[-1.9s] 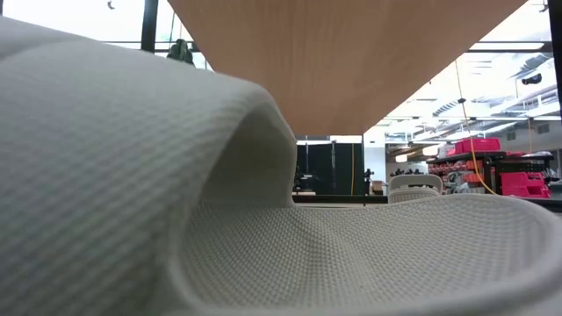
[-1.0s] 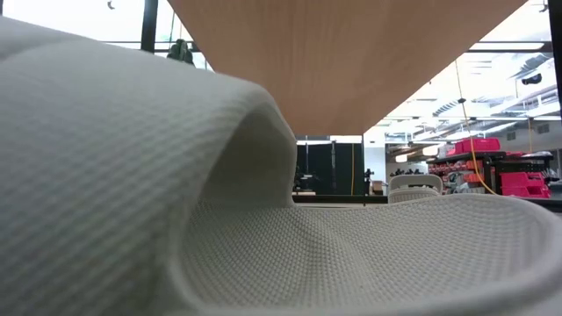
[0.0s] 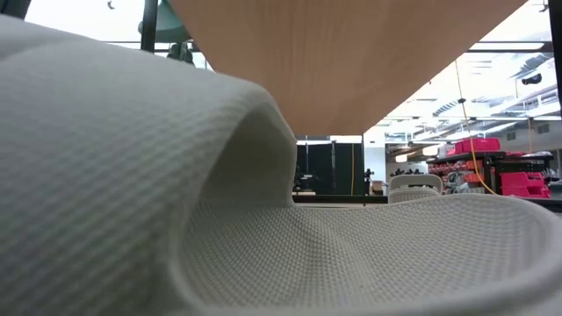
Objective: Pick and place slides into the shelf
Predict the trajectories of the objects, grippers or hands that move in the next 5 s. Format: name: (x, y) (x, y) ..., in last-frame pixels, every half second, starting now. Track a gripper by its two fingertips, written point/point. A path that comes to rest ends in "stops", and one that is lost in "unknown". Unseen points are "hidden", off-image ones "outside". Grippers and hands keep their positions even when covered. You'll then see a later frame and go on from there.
green slide sandal: (177, 19) (179, 26) (181, 33) (173, 16) (189, 12) hidden hidden hidden hidden (200, 47) (222, 66)

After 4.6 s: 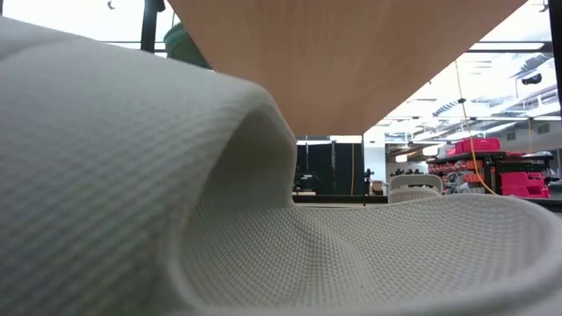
green slide sandal: (199, 47) (228, 70) hidden hidden hidden hidden hidden hidden hidden hidden hidden

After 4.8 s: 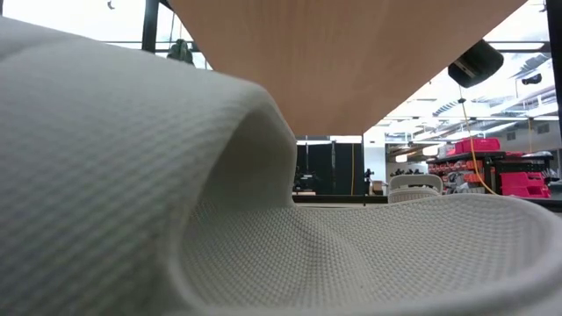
left gripper: outside outside outside outside outside outside (179, 63)/(202, 56) (191, 78)/(212, 69) (189, 77)/(210, 67) (182, 56)/(204, 49) (179, 38)/(201, 32)
right gripper: outside outside outside outside outside (453, 59)/(469, 80) (452, 63)/(468, 81) (454, 63)/(470, 81) (456, 63)/(472, 80) (457, 70)/(473, 84) (443, 95)/(459, 104)

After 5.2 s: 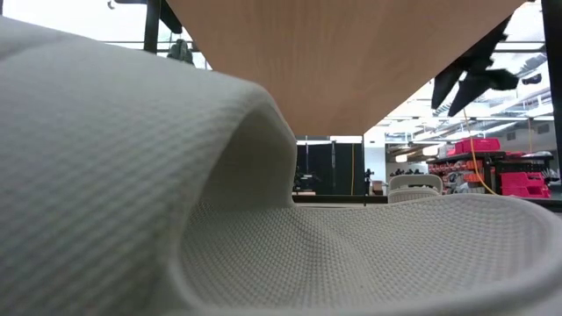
left gripper: (178, 33)/(201, 28) (166, 23)/(190, 18) outside outside outside outside outside outside outside outside outside
right gripper: (434, 109)/(450, 116) (419, 147)/(436, 148) (428, 165)/(442, 165) (421, 178)/(437, 179) (413, 180)/(427, 181) (416, 184)/(430, 185) (407, 186)/(422, 189) (411, 186)/(422, 189) (418, 186)/(426, 187) (415, 182)/(423, 183) (410, 181)/(419, 183)

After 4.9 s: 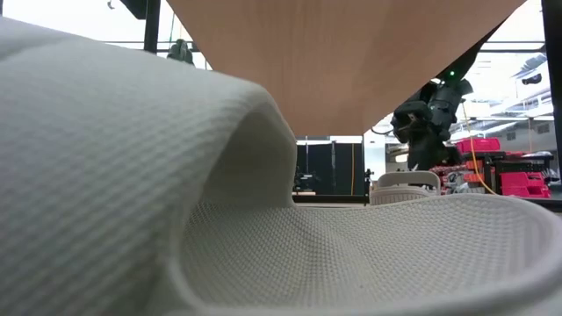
white slide sandal: (406, 191) (403, 193) (400, 188) (415, 141) hidden hidden hidden hidden hidden hidden hidden
right gripper: (410, 179)/(419, 182) (410, 187)/(419, 189) (407, 179)/(415, 179) (420, 123)/(429, 124) outside outside outside outside outside outside outside

